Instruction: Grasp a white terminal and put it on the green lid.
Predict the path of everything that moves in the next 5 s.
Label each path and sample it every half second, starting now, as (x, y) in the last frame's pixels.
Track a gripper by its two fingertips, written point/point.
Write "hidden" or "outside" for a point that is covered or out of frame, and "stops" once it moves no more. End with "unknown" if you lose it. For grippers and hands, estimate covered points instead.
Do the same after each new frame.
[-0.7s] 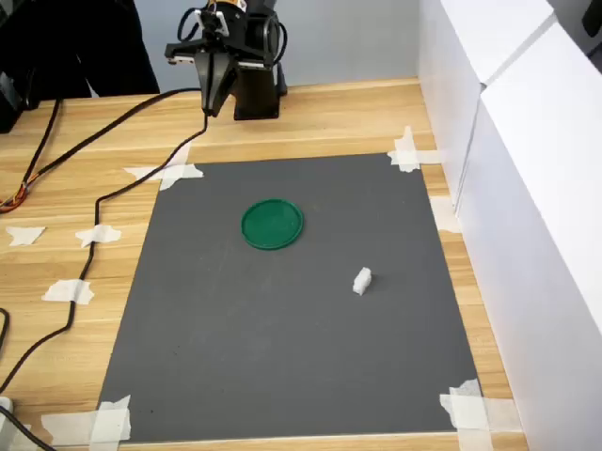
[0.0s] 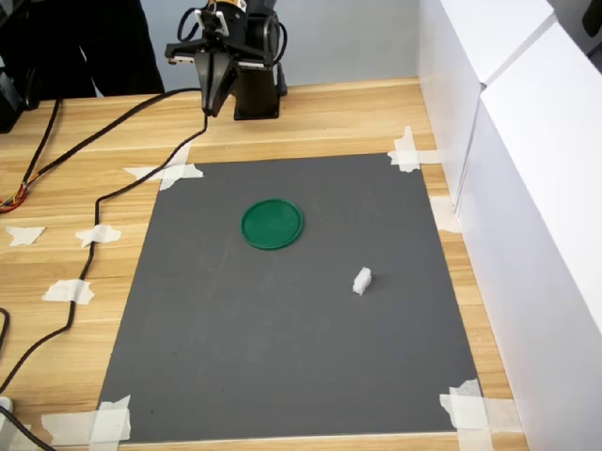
gripper: (212, 114)/(212, 114) (214, 117)/(214, 117) (214, 120)/(214, 120) (188, 117)/(188, 117) (182, 192)/(182, 192) (214, 202)/(214, 202) (324, 178)/(324, 178) (344, 198)/(337, 202) (368, 205)/(320, 238) (376, 241)/(328, 274) (386, 260)/(337, 293)

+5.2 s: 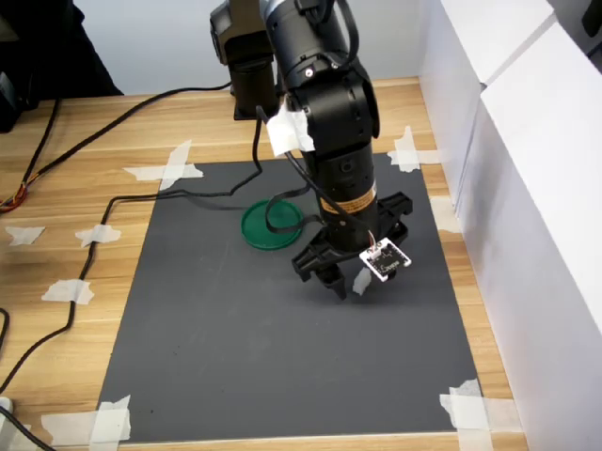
white terminal block: (362, 281) (362, 281) (364, 281) (344, 228) (292, 201) (266, 200) (267, 209) (270, 215) stops
gripper: (385, 261)/(337, 293) (379, 267)/(342, 292) (372, 273)/(351, 287) (357, 225)/(336, 238) (315, 183)/(293, 193) (268, 196)/(245, 204) (278, 208)/(257, 217) (285, 206)/(250, 221) (249, 167)/(240, 169) (238, 113)/(238, 113) (240, 118)/(240, 118)

